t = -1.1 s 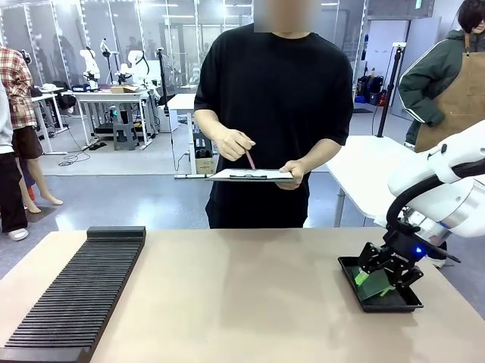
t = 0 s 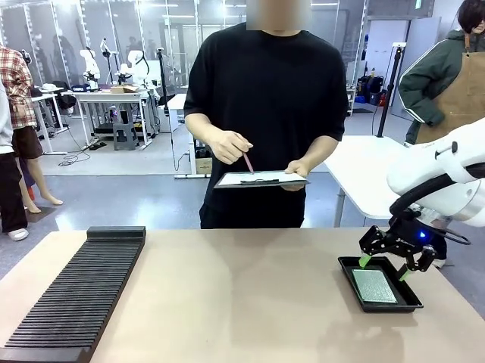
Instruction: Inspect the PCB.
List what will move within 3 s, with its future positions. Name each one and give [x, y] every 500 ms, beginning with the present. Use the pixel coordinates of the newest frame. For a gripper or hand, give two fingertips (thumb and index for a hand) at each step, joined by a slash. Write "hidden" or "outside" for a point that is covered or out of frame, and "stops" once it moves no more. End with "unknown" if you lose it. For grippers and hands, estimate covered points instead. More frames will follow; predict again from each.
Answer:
hand on the left: [252, 145]/[247, 150] [232, 129]/[235, 143] [213, 113]/[222, 135] [191, 115]/[207, 136] [192, 119]/[204, 134] [207, 124]/[209, 132] [219, 129]/[212, 129]
hand on the right: [286, 172]/[282, 186] [277, 170]/[273, 185] [268, 169]/[264, 185] [260, 166]/[257, 182] [260, 166]/[257, 182] [263, 169]/[262, 184] [266, 171]/[265, 186]
robot's right gripper: [398, 277]/[363, 264] [398, 279]/[363, 265] [398, 279]/[363, 265] [408, 263]/[372, 243] [472, 267]/[436, 234] outside outside

